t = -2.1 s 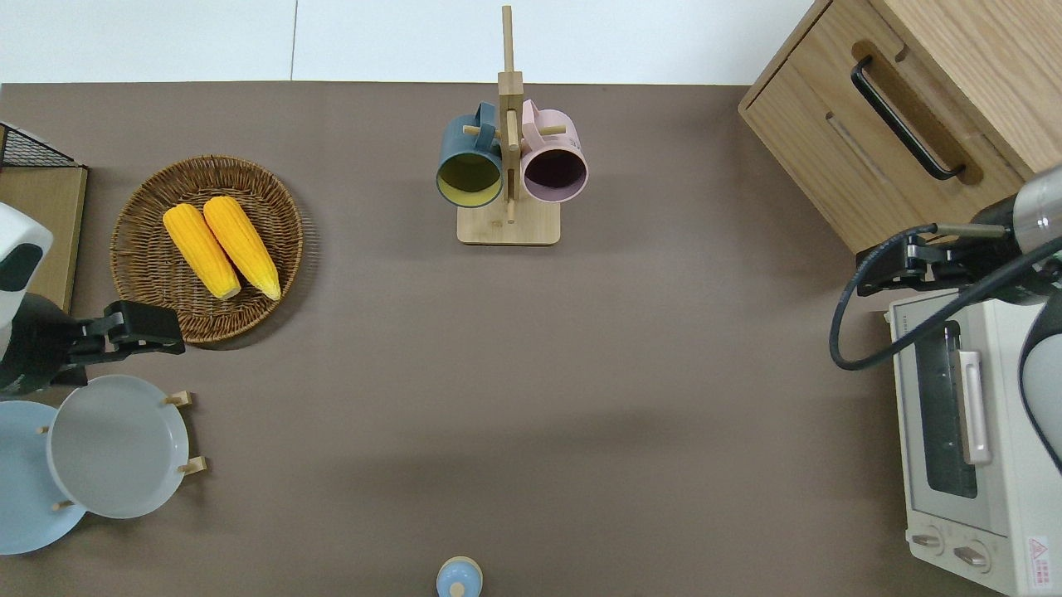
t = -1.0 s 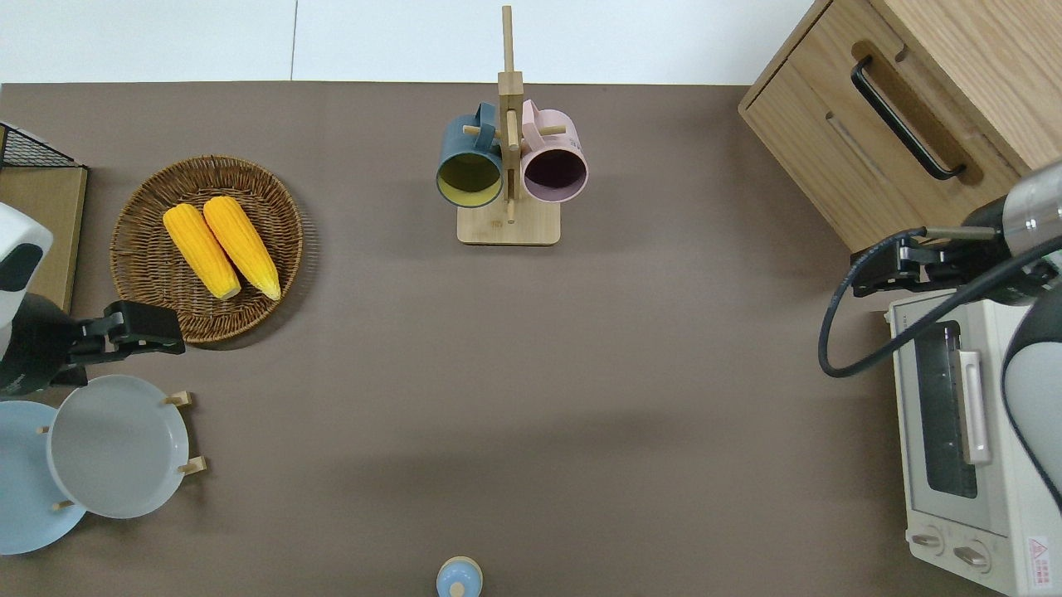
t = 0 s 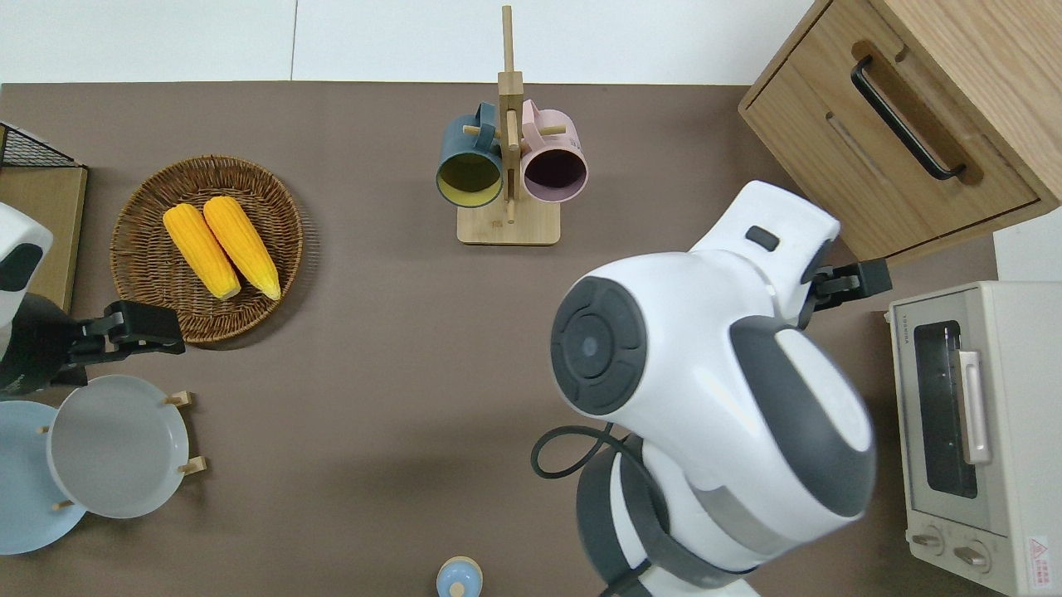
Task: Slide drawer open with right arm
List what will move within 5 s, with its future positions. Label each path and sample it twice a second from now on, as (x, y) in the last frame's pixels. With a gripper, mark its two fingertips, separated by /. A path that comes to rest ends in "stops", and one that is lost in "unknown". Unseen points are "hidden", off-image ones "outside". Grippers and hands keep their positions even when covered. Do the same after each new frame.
right gripper: (884, 264)/(889, 285) (861, 253)/(868, 276) (836, 219)/(841, 235) (835, 200)/(842, 215) (848, 174)/(855, 189) (843, 145)/(851, 158) (873, 104)/(879, 114) (887, 89)/(895, 99) (894, 88)/(903, 98) stops

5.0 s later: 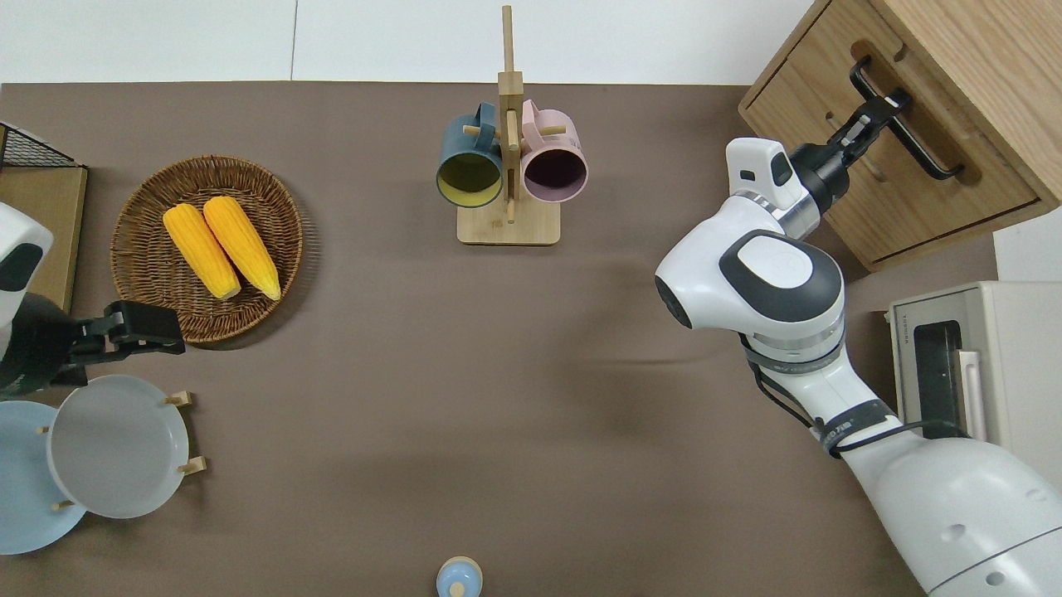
wooden drawer with black handle: (996, 65) (969, 82) (888, 141) (860, 162) (843, 176) (834, 181) (826, 186) stops
small green packet: hidden hidden (855, 187) (828, 210) (811, 224) (803, 228) stops
right gripper: (901, 91)/(909, 103) (874, 111)/(882, 123) (784, 180)/(792, 191) (753, 204)/(762, 215) (737, 219)/(745, 231) (733, 224)/(742, 237) (729, 231)/(737, 244) (717, 246)/(726, 259) (706, 261)/(714, 275) (729, 280)/(737, 294) (888, 312)/(893, 330)

